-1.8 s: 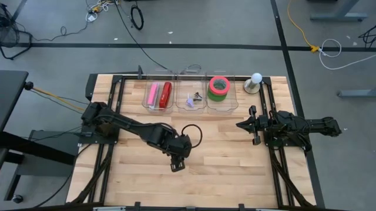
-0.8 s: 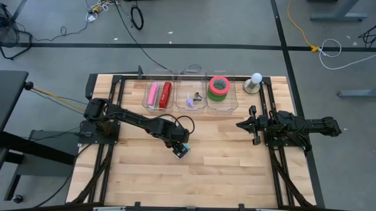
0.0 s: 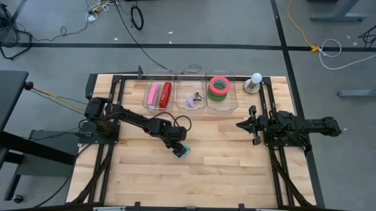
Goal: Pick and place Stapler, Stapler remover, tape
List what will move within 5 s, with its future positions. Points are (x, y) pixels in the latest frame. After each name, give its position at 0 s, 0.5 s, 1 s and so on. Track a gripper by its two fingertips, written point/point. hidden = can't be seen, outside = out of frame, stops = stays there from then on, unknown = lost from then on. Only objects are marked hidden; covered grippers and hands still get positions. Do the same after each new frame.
pale blue binder clip: (182, 155) (182, 155) (182, 155) (182, 155) (182, 155) (182, 155) (182, 155) (183, 154) (186, 153) (190, 153) (193, 152)
robot's left gripper: (178, 148)/(182, 153) (178, 148)/(182, 152) (178, 146)/(182, 150) (179, 146)/(182, 150) (180, 147)/(184, 151) (179, 149)/(182, 153) (179, 149)/(182, 152) (180, 150)/(181, 151) (180, 151)/(180, 151) (181, 151)/(181, 151) (193, 146)/(193, 146)

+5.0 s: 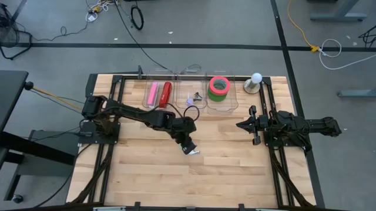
pale blue binder clip: (193, 152) (198, 132) (200, 112) (194, 91) (191, 85) (189, 80) (189, 81) (189, 83) stops
robot's left gripper: (193, 146)/(193, 146) (202, 129)/(202, 129) (199, 109)/(199, 109) (191, 88)/(191, 88) (186, 77)/(186, 77) (185, 76)/(185, 76) (185, 80)/(185, 80) (185, 78)/(186, 78) (184, 77)/(187, 78) (183, 76)/(188, 79) (185, 72)/(189, 76)

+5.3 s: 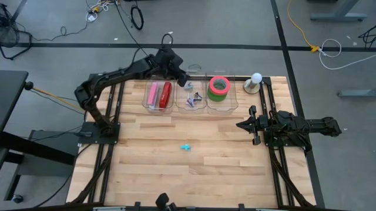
robot's left gripper: (186, 73)/(190, 77) (187, 88)/(190, 93) (182, 102)/(184, 108) (181, 118)/(181, 125) (180, 133)/(179, 140) (180, 141)/(179, 149) (181, 146)/(180, 153) (182, 147)/(181, 154) (181, 144)/(180, 151) (183, 142)/(182, 148) (185, 142)/(184, 149)

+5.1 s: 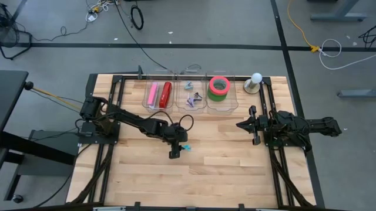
turquoise binder clip: (186, 147) (186, 147) (186, 147) (186, 147) (186, 147) (186, 147) (186, 147) (192, 139) (197, 121) (194, 103) (190, 85)
robot's left gripper: (185, 142)/(185, 149) (184, 144)/(183, 151) (184, 146)/(184, 153) (185, 145)/(185, 151) (185, 146)/(185, 150) (185, 147)/(185, 149) (185, 147)/(185, 149) (190, 142)/(190, 144) (199, 115)/(199, 117) (192, 87)/(193, 89) (189, 82)/(190, 83)

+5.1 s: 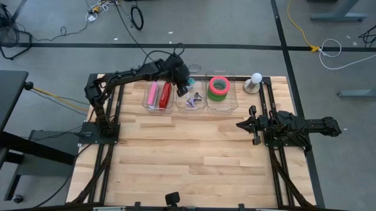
turquoise binder clip: (190, 81) (189, 86) (188, 92) (188, 93) hidden (187, 96) hidden hidden hidden hidden hidden
robot's left gripper: (189, 83)/(190, 84) (188, 86)/(189, 88) (187, 94)/(187, 95) (187, 94)/(188, 96) (186, 93)/(189, 98) (192, 90)/(194, 95) (196, 97)/(197, 100) (196, 96)/(196, 96) (191, 101)/(191, 101) (194, 109)/(194, 109) (204, 122)/(204, 122)

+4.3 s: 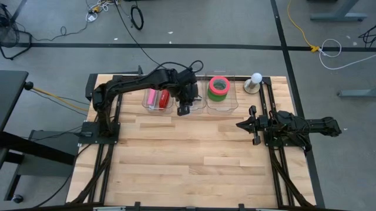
robot's left gripper: (192, 105)/(192, 105) (199, 119)/(199, 119) (205, 126)/(205, 126) (196, 133)/(196, 133) (173, 133)/(173, 133) (163, 129)/(163, 129) (158, 125)/(158, 125) (152, 122)/(152, 122) (147, 120)/(147, 120) (145, 119)/(145, 119) (143, 118)/(143, 118)

